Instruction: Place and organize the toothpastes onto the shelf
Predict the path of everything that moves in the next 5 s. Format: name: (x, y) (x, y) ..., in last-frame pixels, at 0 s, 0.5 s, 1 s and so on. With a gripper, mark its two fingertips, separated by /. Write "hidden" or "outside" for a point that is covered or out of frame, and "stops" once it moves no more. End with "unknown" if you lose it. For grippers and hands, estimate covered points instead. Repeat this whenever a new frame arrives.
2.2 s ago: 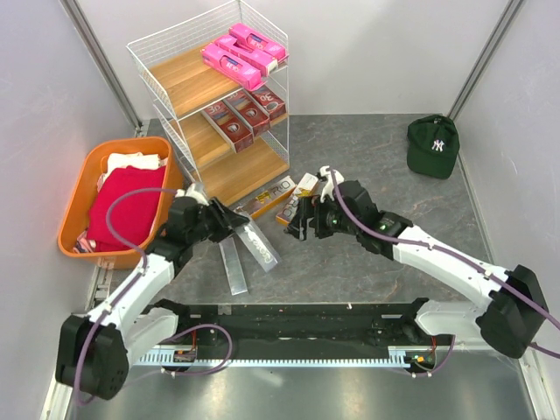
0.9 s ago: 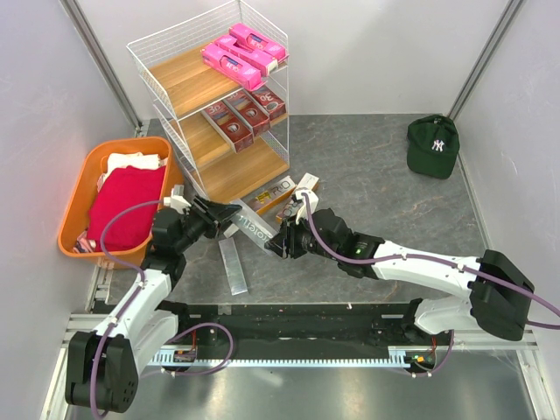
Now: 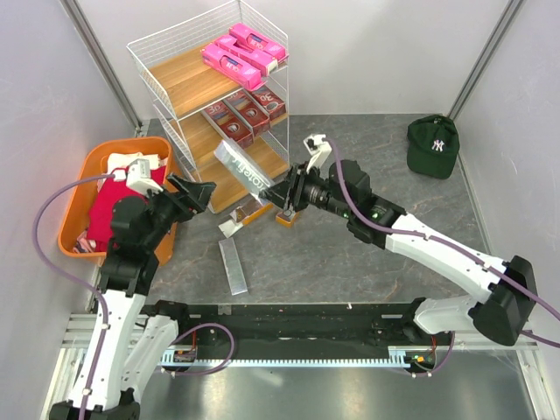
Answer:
silver toothpaste box: (244, 170) (220, 103) (210, 80) (208, 71) stops
robot's left gripper: (195, 191)/(213, 182) (189, 190)/(208, 181) (203, 181)/(218, 178) (226, 158)/(226, 158) (245, 140)/(245, 140) (247, 113)/(247, 113) (240, 94)/(240, 94) (240, 90)/(240, 90) (222, 147)/(231, 145) (213, 227)/(235, 217) (217, 257)/(241, 249)
robot's right gripper: (261, 193)/(269, 191) (240, 132)/(249, 129) (227, 106)/(233, 107) (226, 96)/(230, 100) (226, 84)/(228, 92) (225, 87)/(228, 97) (227, 91)/(230, 101) (237, 103)/(239, 113) (262, 143)/(270, 147) (270, 208)/(283, 210) (268, 220)/(283, 222)

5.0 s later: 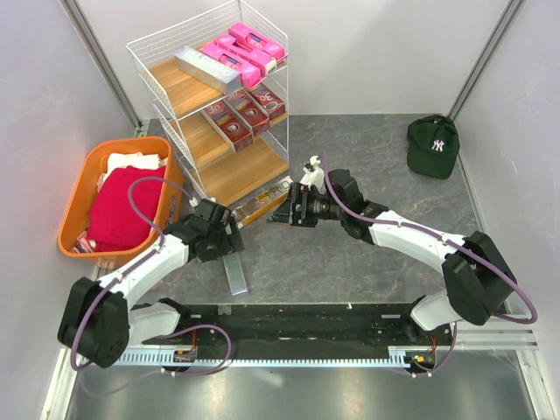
silver toothpaste box: (233, 266) (233, 263) (235, 249) (233, 236) (234, 227) (235, 224) (244, 211) (259, 190) (250, 169) (216, 121) (198, 101)
robot's left gripper: (216, 256)/(241, 248) (227, 254)/(239, 250) (228, 233)/(239, 228) (226, 225)/(231, 216) (228, 215)/(231, 206) (228, 213)/(230, 205) (224, 211)/(230, 195) (198, 192)/(213, 181) (187, 196)/(206, 184) stops
robot's right gripper: (268, 220)/(283, 222) (269, 220)/(284, 222) (270, 226)/(288, 225) (256, 248)/(277, 237) (245, 252)/(267, 240) (243, 244)/(253, 238) (250, 235)/(260, 230) (271, 210)/(279, 207) (268, 195)/(275, 191) (237, 147)/(244, 142) (216, 127)/(222, 126)

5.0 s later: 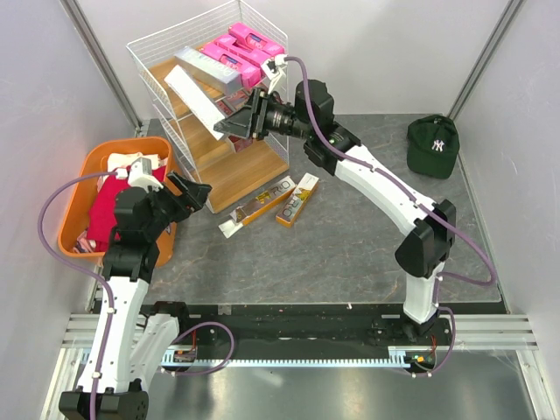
silver toothpaste box: (198, 102) (192, 90) (192, 93) (192, 91) (192, 88) (187, 85) stops
robot's left gripper: (190, 196)/(208, 186) (211, 174)/(212, 173) (237, 131)/(237, 131) (236, 118)/(236, 118) (227, 110)/(227, 110) (215, 101)/(215, 101) (208, 97)/(208, 97) (213, 122)/(221, 120) (218, 183)/(240, 178) (216, 225)/(237, 214) (216, 242)/(235, 228)
robot's right gripper: (216, 126)/(222, 126) (209, 115)/(213, 117) (207, 102)/(212, 107) (208, 104)/(213, 110) (210, 104)/(214, 111) (214, 106)/(218, 113) (226, 128)/(232, 134) (256, 167)/(272, 167) (266, 189)/(287, 189) (272, 170)/(293, 172) (277, 169)/(297, 172)

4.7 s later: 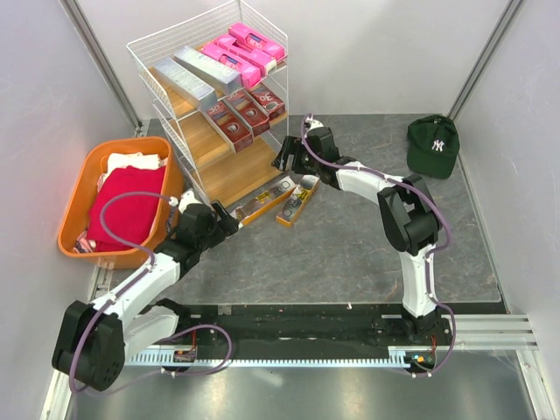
orange and silver toothpaste box: (262, 202) (261, 202) (259, 203) (258, 204) (258, 204) (258, 204) (254, 210) (249, 220) (246, 227) (252, 213) (260, 195)
orange and silver toothpaste box: (297, 199) (296, 200) (296, 201) (297, 202) (297, 203) (297, 203) (299, 209) (301, 217) (302, 226) stops
robot's left gripper: (216, 234)/(236, 221) (215, 238)/(233, 224) (225, 227)/(241, 214) (225, 229)/(240, 215) (224, 233)/(239, 219) (227, 232)/(241, 218) (231, 226)/(245, 212) (228, 232)/(242, 218) (226, 236)/(237, 228) (228, 226)/(235, 222) (233, 200)/(239, 198)
robot's right gripper: (274, 164)/(294, 167) (275, 172)/(295, 175) (273, 179)/(292, 181) (273, 181)/(293, 183) (275, 178)/(295, 180) (269, 175)/(289, 176) (264, 193)/(283, 192) (261, 208)/(280, 204) (258, 224)/(277, 218) (261, 218)/(280, 214) (284, 190)/(301, 187)

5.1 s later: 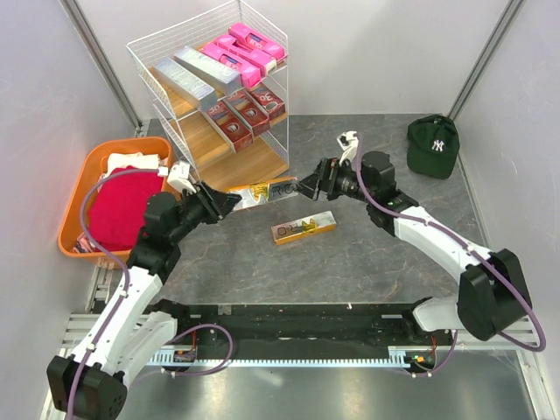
orange and silver toothpaste box: (263, 193) (270, 190) (276, 189) (278, 188) (277, 189) (275, 190) (270, 181) (267, 172) (264, 166) stops
robot's left gripper: (234, 197)/(239, 195) (242, 194)/(246, 194) (245, 190)/(248, 190) (245, 189)/(248, 189) (233, 191)/(247, 189) (206, 188)/(227, 185) (178, 189)/(203, 182) (180, 192)/(204, 185) (181, 196)/(206, 189) (184, 199)/(208, 192) (187, 200)/(211, 194)
robot's right gripper: (292, 187)/(309, 184) (302, 190)/(312, 184) (305, 195)/(307, 188) (306, 190)/(307, 186) (306, 190)/(307, 187) (304, 190)/(306, 190) (300, 184)/(303, 187) (281, 170)/(285, 176) (287, 171)/(290, 179) (273, 169)/(275, 177) (278, 167)/(285, 184)

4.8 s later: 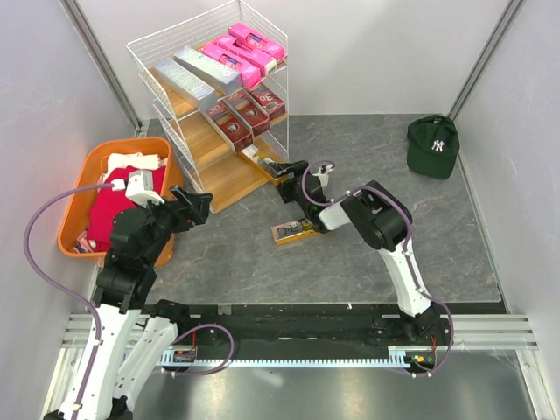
orange and silver toothpaste box: (304, 228) (304, 228) (304, 228) (304, 228) (305, 229) (307, 229) (301, 226) (276, 229) (245, 221) (237, 221) (236, 217)
robot's left gripper: (185, 200)/(210, 193) (196, 200)/(221, 196) (243, 205)/(268, 209) (291, 213)/(313, 224) (307, 216)/(326, 230) (310, 221)/(319, 228) (305, 214)/(315, 220) (279, 218)/(290, 222) (233, 213)/(238, 207) (236, 210)/(235, 202) (236, 209)/(235, 202)
robot's right gripper: (271, 165)/(277, 182) (288, 169)/(298, 186) (320, 152)/(328, 168) (355, 151)/(361, 169) (360, 153)/(364, 171) (358, 156)/(365, 173) (353, 145)/(364, 161) (326, 147)/(343, 157) (293, 174)/(317, 174) (249, 247)/(277, 230) (239, 250)/(265, 235)

